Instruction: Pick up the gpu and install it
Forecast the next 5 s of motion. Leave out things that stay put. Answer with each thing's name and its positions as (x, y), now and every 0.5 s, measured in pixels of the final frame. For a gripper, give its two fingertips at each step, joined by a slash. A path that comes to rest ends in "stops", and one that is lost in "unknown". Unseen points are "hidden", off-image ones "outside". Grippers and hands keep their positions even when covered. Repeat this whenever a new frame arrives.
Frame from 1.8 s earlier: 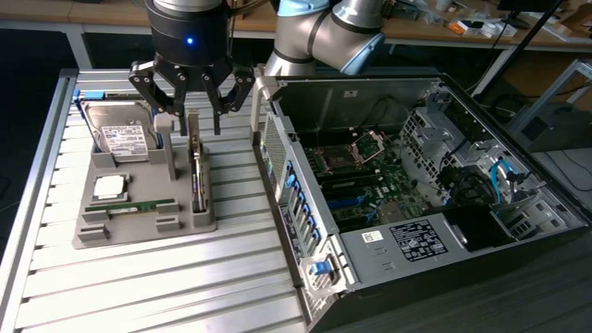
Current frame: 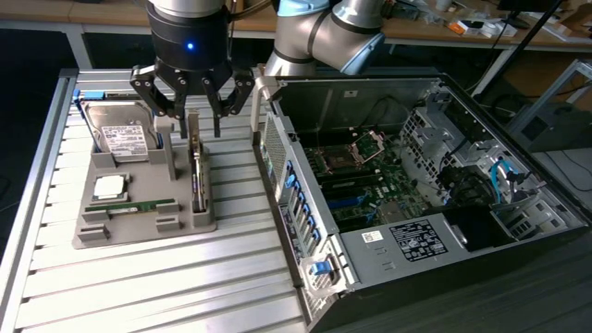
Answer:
gripper: (219, 134)/(191, 135) (219, 135)/(191, 136) (219, 135)/(191, 136) (219, 136)/(191, 137) (219, 137)/(191, 138) (219, 137)/(191, 138) (219, 139)/(192, 140) (220, 143)/(192, 144) stops

